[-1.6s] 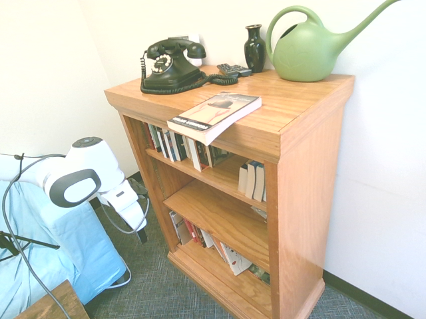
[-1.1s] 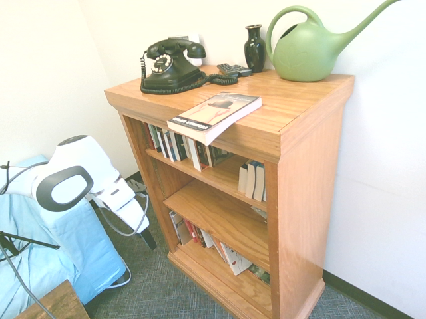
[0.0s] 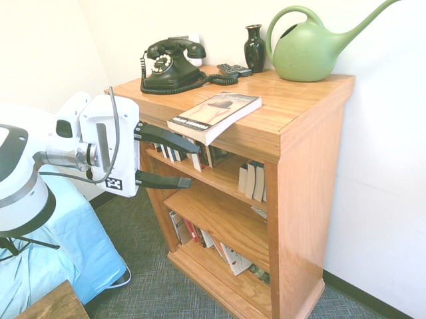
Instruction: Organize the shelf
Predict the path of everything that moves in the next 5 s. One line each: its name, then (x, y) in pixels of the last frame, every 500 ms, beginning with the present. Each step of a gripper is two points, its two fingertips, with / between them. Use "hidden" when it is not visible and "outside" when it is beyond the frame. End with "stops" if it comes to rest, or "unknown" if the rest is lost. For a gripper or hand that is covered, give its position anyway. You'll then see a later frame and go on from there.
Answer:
paperback book with bowler hat cover: (215, 115) (215, 115) (215, 115) (215, 115) (215, 115) (213, 115) (209, 114) (206, 114) (194, 119) (179, 124) (162, 129)
gripper: (194, 151)/(188, 182) (193, 143)/(189, 175) (198, 125)/(193, 156) (212, 106)/(207, 137) (220, 100)/(215, 131) (220, 101)/(215, 132) (216, 111)/(214, 120) (208, 116)/(208, 119) (192, 122)/(191, 124) (175, 128)/(174, 130) (140, 117)/(140, 119)

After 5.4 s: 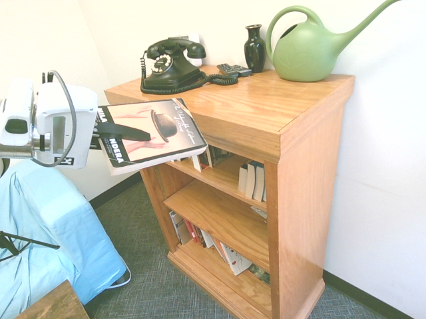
paperback book with bowler hat cover: (149, 134) (148, 133) (151, 142) (160, 157) (169, 171) (174, 176) (177, 178) (184, 176) (191, 167) (198, 162) (205, 157)
gripper: (146, 139)/(145, 141) (145, 138)/(144, 140) (148, 148)/(147, 150) (156, 164)/(154, 165) (173, 181)/(171, 182) (176, 188)/(174, 188) (175, 187)/(174, 187) (183, 180)/(182, 180) (191, 176)/(189, 175) (197, 170)/(196, 170) (204, 165)/(202, 165)

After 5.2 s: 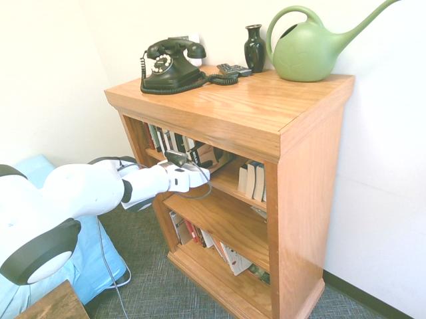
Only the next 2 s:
gripper: (207, 164)/(206, 163) (212, 161)/(211, 161) (212, 161)/(207, 160) (208, 171)/(197, 168) (200, 181)/(185, 176)

